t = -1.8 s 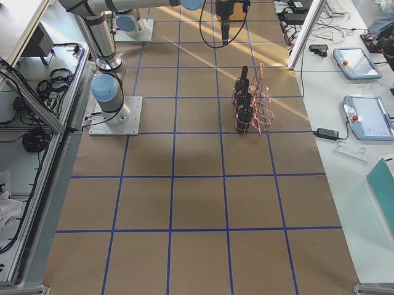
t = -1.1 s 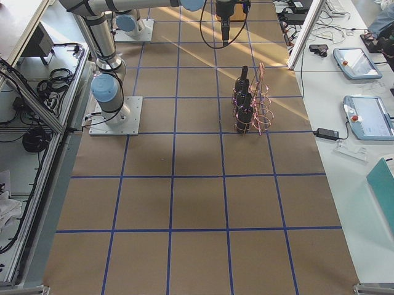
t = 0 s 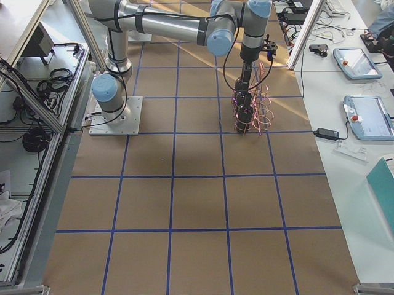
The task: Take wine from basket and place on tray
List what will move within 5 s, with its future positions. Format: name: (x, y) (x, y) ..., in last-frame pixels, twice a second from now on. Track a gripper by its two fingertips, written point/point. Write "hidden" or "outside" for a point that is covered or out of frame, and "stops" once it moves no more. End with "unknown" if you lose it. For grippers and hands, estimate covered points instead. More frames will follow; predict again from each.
dark wine bottle: (244, 101) (244, 101) (244, 101) (244, 101) (244, 101) (244, 98) (245, 93) (240, 77) (229, 69) (221, 62) (215, 54)
robot's right gripper: (245, 72)/(244, 86) (245, 78)/(244, 91) (243, 79)/(244, 92) (244, 83)/(244, 91) (247, 84)/(247, 91) (247, 85)/(247, 91) (250, 79)/(250, 84) (244, 57)/(244, 62) (233, 52)/(233, 57) (226, 43)/(225, 47) (220, 35)/(219, 38)

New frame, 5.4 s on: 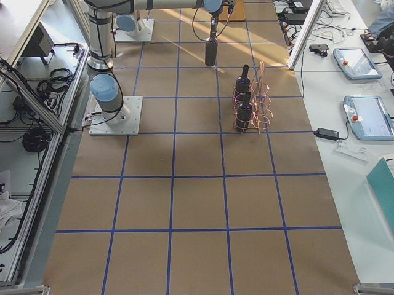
robot's left gripper: outside outside outside outside outside outside outside outside outside (214, 2)/(214, 10) (216, 16)/(215, 25)
robot's right gripper: (215, 33)/(214, 37) (214, 31)/(213, 34) (216, 28)/(215, 32) (216, 28)/(215, 31) (215, 27)/(214, 31) (215, 22)/(213, 32) (216, 16)/(214, 26) (216, 18)/(216, 29) (215, 28)/(215, 40) (217, 31)/(216, 44) (214, 35)/(213, 47)

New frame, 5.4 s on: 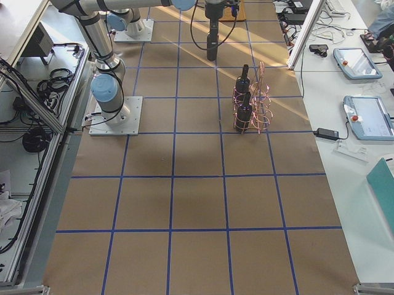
dark wine bottle: (212, 43) (212, 43) (212, 43) (212, 41) (218, 31) (223, 23) hidden hidden hidden (233, 2) (233, 2)
robot's left gripper: (215, 21)/(214, 30) (215, 23)/(214, 30) (214, 24)/(214, 29) (214, 25)/(213, 28) (218, 14)/(218, 17) outside outside outside outside outside outside

